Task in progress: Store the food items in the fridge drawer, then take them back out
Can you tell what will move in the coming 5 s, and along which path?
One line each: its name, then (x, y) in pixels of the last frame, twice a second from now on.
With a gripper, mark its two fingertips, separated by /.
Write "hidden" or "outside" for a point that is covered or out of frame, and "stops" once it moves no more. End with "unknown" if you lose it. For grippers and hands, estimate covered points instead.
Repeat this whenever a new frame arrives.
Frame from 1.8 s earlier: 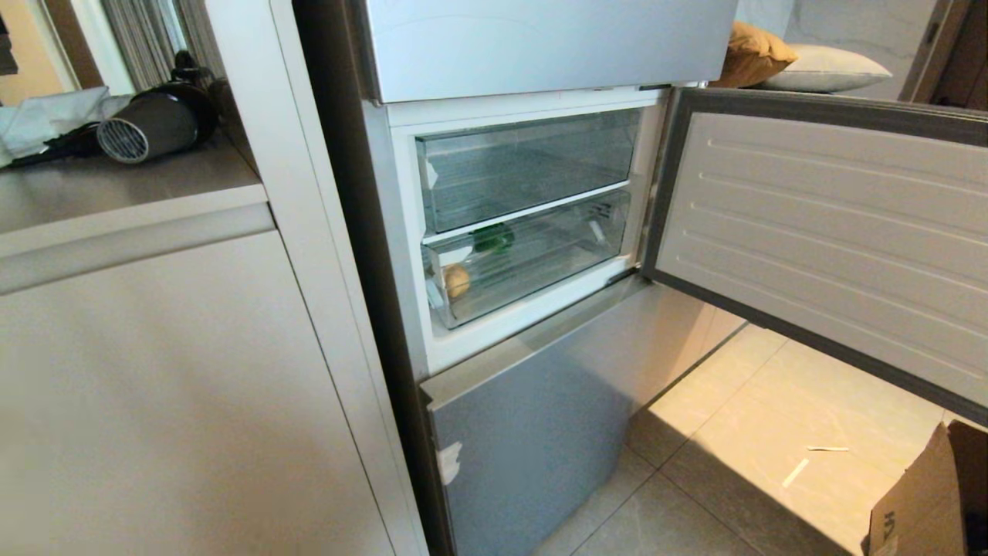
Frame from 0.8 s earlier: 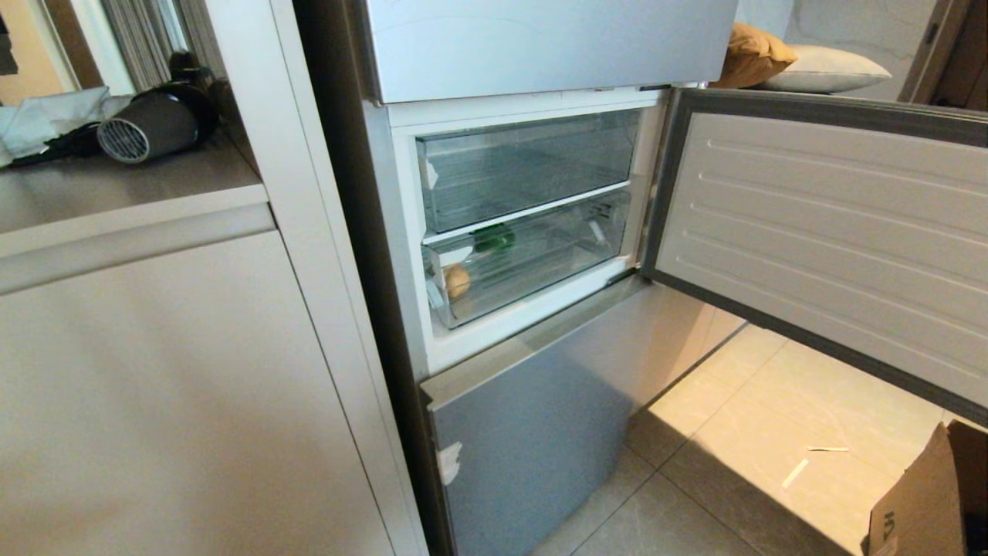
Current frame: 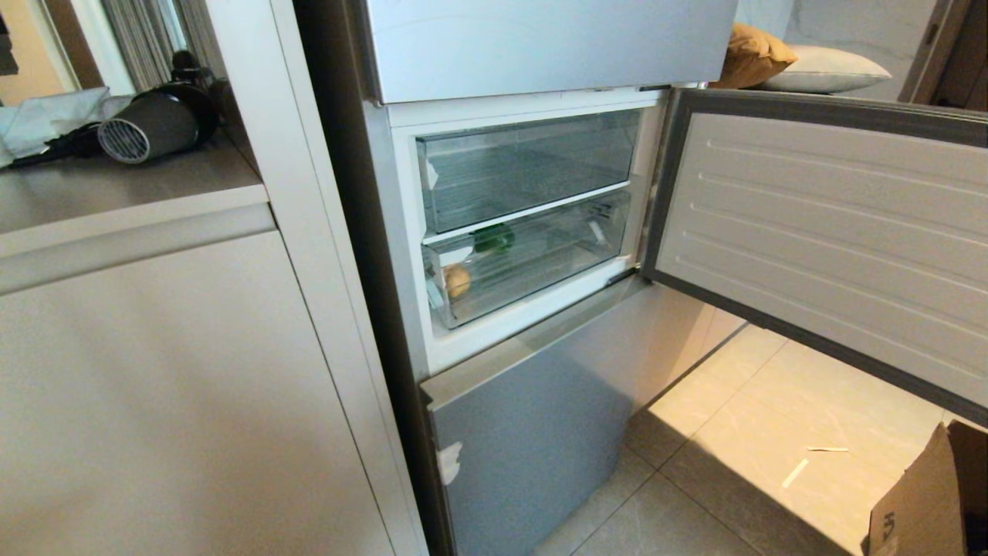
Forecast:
clear plastic fridge drawer: (522, 250) (522, 250) (522, 250) (522, 250) (522, 250) (587, 251) (664, 257) (675, 258) stops
green bell pepper: (492, 238) (492, 238) (492, 238) (492, 238) (492, 238) (550, 239) (618, 243) (627, 244) stops
brown potato: (455, 280) (455, 280) (455, 280) (455, 280) (455, 280) (515, 277) (578, 278) (587, 278) stops
robot's right gripper: outside outside outside outside outside outside outside outside (930, 457)/(965, 430) (751, 362)/(784, 338) (683, 333)/(724, 307)

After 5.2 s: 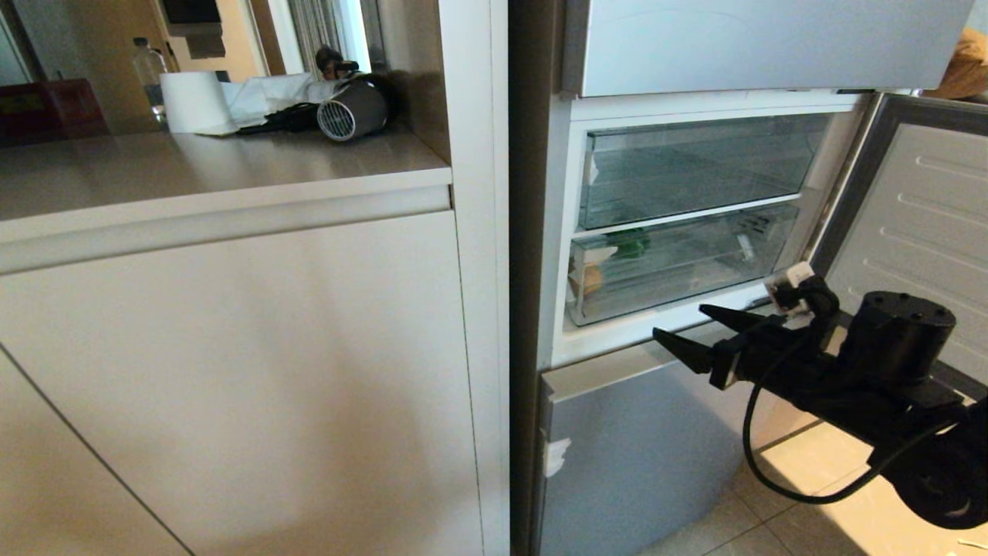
robot's right gripper: (659, 331)/(706, 306) (625, 311)/(679, 292) (606, 290)/(659, 271) (592, 280)/(645, 261) (577, 274)/(632, 258) (578, 271)/(633, 256) (583, 268)/(640, 255) (572, 273)/(629, 258) stops

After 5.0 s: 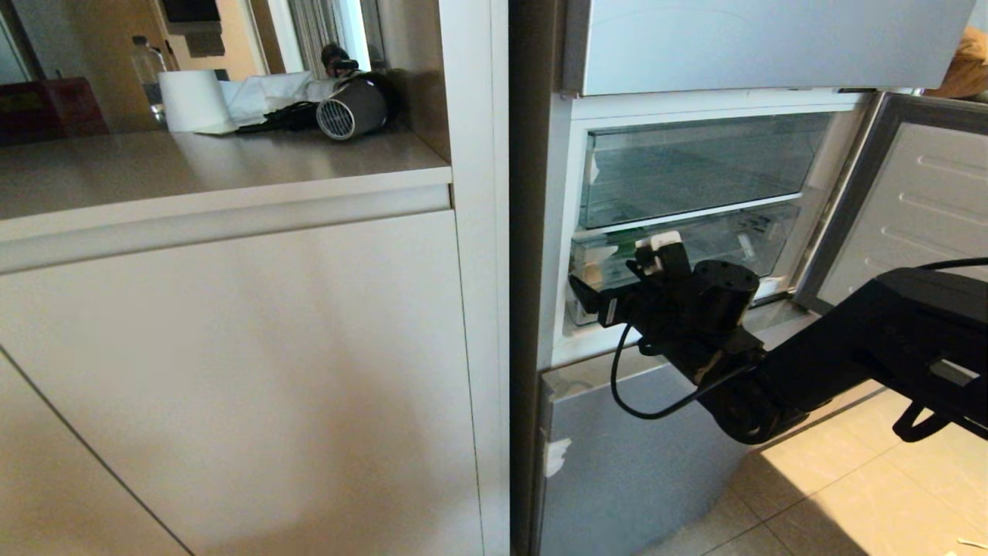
clear plastic fridge drawer: (675, 258) (675, 258) (675, 258) (678, 262) (687, 271) stops
green bell pepper: (627, 244) (627, 244) (627, 244) (633, 246) (649, 252) stops
brown potato: (587, 278) (587, 278) (587, 278) (591, 282) (604, 292) stops
robot's right gripper: (574, 275)/(631, 259) (592, 269)/(610, 264) (598, 268)/(599, 268) (599, 276)/(600, 275) (608, 299)/(609, 298) (592, 311)/(633, 299) (602, 330)/(663, 308) (715, 326)/(771, 304) outside outside outside

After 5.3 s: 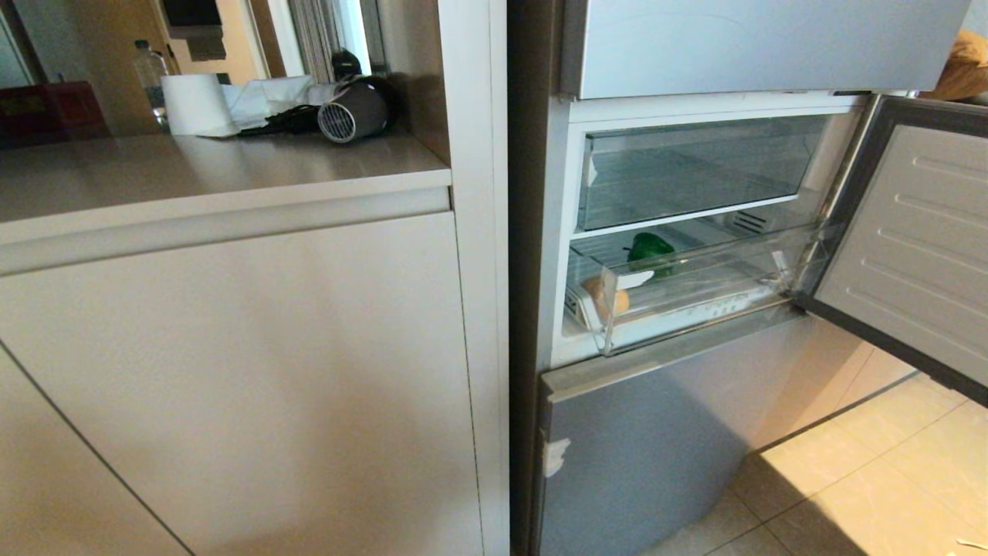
clear plastic fridge drawer: (690, 273) (689, 275) (681, 299) (674, 328) (669, 344) (666, 357) (664, 364) (662, 369) (662, 371) (675, 395) (687, 417)
green bell pepper: (653, 255) (653, 256) (646, 277) (640, 308) (636, 324) (635, 336) (633, 343) (631, 348) (631, 349) (642, 370) (651, 388)
brown potato: (608, 295) (608, 297) (603, 321) (596, 352) (593, 366) (590, 378) (588, 384) (588, 388) (588, 389) (596, 418) (604, 443)

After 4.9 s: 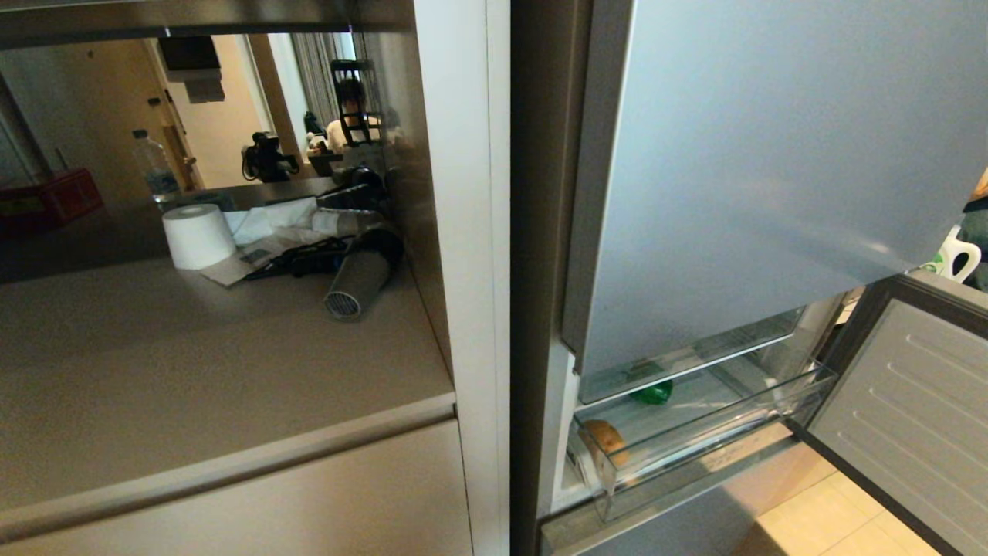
robot's right gripper: outside outside (954, 515)/(956, 515) (829, 452)/(831, 453) (826, 423)/(827, 423) (810, 402)/(812, 403) (790, 389)/(791, 389) (779, 381)/(780, 382) (774, 385)/(775, 385) (787, 387)/(789, 388) (774, 375)/(774, 376)

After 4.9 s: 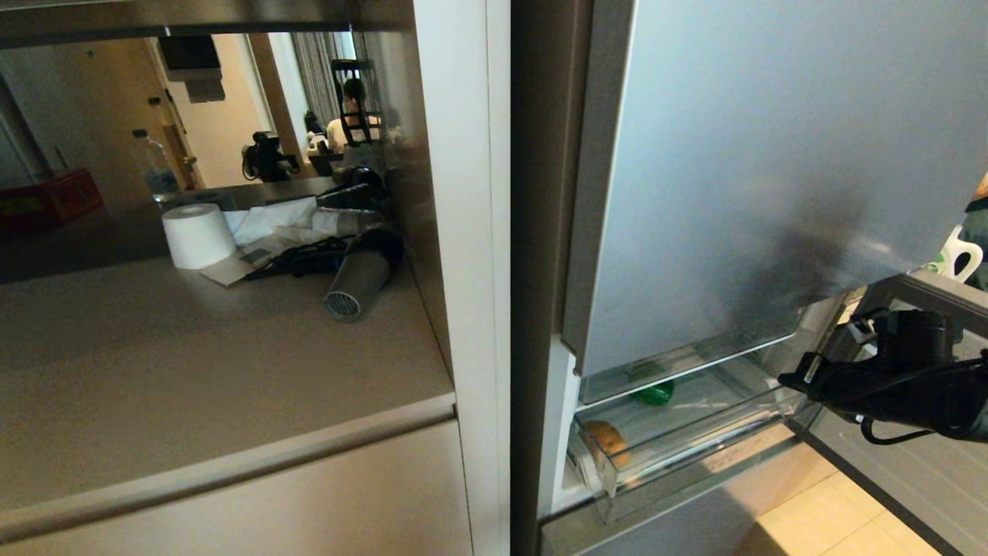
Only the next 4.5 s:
clear plastic fridge drawer: (687, 417) (687, 417) (690, 422) (692, 428) (696, 434) (702, 443) (708, 450) (711, 455) (718, 463) (729, 476)
green bell pepper: (651, 388) (651, 388) (656, 391) (660, 395) (665, 400) (675, 408) (682, 415) (687, 420) (693, 426) (705, 438)
brown potato: (604, 443) (604, 443) (608, 450) (613, 457) (619, 465) (628, 480) (635, 490) (640, 497) (647, 507) (660, 524)
robot's right gripper: (781, 377)/(782, 377) (766, 371)/(767, 372) (763, 376)/(764, 377) (779, 387)/(780, 388) (781, 376)/(782, 377) (781, 398)/(782, 398) (821, 412)/(823, 412) (793, 413)/(794, 414) (806, 440)/(807, 441) (818, 445)/(819, 446)

